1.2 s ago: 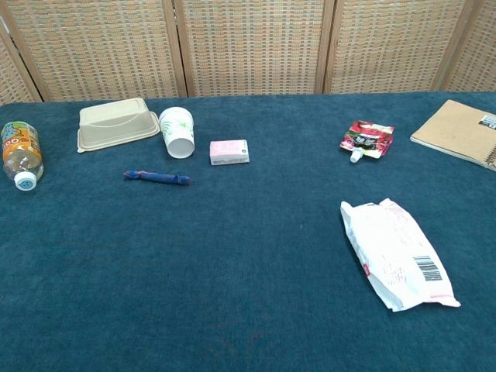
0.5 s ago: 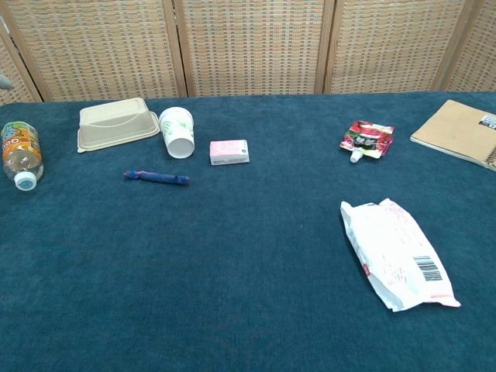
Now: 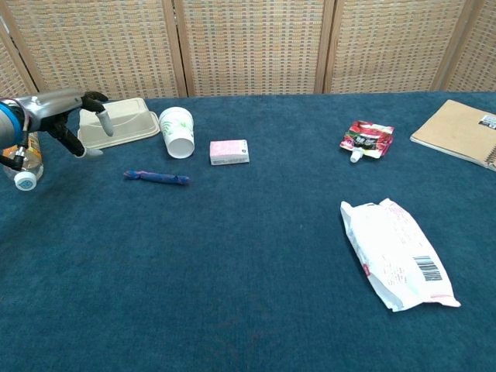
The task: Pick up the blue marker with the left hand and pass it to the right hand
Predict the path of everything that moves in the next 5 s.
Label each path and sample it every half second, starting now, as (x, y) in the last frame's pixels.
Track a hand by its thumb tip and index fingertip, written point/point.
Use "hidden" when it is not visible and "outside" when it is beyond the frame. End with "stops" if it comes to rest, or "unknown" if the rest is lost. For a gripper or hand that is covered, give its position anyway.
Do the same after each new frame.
blue marker-shaped clay stick: (157, 177) (157, 177) (157, 177) (157, 178) (157, 174) (156, 153) (178, 121) (235, 115) (295, 106) (350, 96) (352, 91)
left robot hand: (102, 153)/(111, 135) (124, 169)/(131, 156) (138, 174)/(141, 167) (139, 180)/(143, 171) (139, 174)/(142, 167) (139, 155)/(142, 148) (162, 133)/(166, 125) (217, 135)/(220, 127) (272, 126)/(274, 118) (319, 121)/(320, 113) (319, 118)/(320, 110)
right robot hand: outside outside outside outside outside outside outside (483, 105)/(463, 53) (417, 107)/(387, 58) (365, 103)/(346, 66) (362, 91)/(352, 69)

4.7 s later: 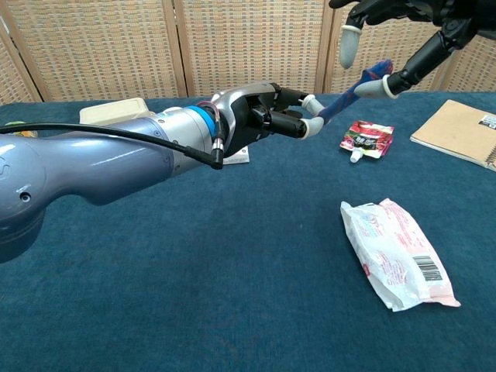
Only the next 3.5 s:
blue marker-shaped clay stick: (353, 94) (350, 90) (350, 91) (353, 89) (357, 87) (380, 76) (413, 97) (446, 119)
left robot hand: (322, 122)/(323, 114) (316, 115)/(318, 108) (316, 115)/(318, 108) (318, 115)/(319, 109) (316, 115)/(318, 109) (271, 105)/(276, 102) (170, 101)/(176, 101) (69, 97)/(76, 100)
right robot hand: (357, 91)/(346, 67) (365, 91)/(356, 70) (363, 91)/(357, 74) (365, 88)/(361, 76) (372, 82)/(367, 74) (411, 71)/(405, 65) (444, 87)/(439, 81) (478, 104)/(472, 97)

